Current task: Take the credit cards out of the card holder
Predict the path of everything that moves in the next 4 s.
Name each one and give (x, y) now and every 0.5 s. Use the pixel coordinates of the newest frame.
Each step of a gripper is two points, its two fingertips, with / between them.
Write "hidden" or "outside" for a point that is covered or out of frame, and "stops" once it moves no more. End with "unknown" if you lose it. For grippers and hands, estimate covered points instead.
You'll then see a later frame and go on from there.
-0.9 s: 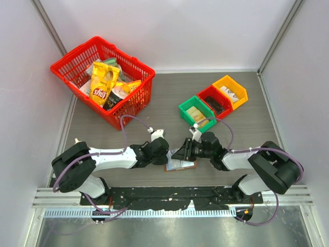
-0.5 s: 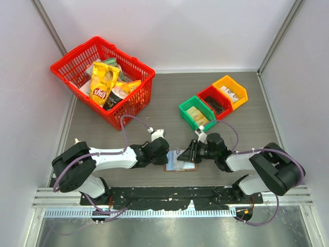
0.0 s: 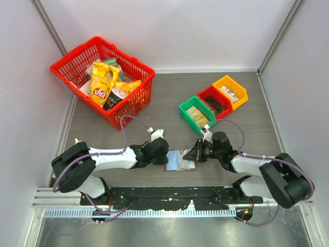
silver credit card: (184, 159) (190, 150) (212, 117) (226, 93) (229, 84) (228, 92) stops
robot's left gripper: (167, 159)/(167, 159) (160, 158)/(163, 158) (122, 128)/(139, 124) (93, 131)/(113, 128) (86, 131)/(106, 127) (86, 131)/(106, 127) (86, 131)/(106, 127) (73, 135)/(93, 128) (67, 139)/(85, 129)
robot's right gripper: (184, 157)/(184, 158) (191, 149)/(191, 149) (206, 116)/(206, 116) (230, 90)/(231, 90) (229, 84)/(229, 84) (228, 88)/(229, 89) (230, 90)/(234, 98) (248, 88)/(258, 97) (256, 108)/(272, 115)

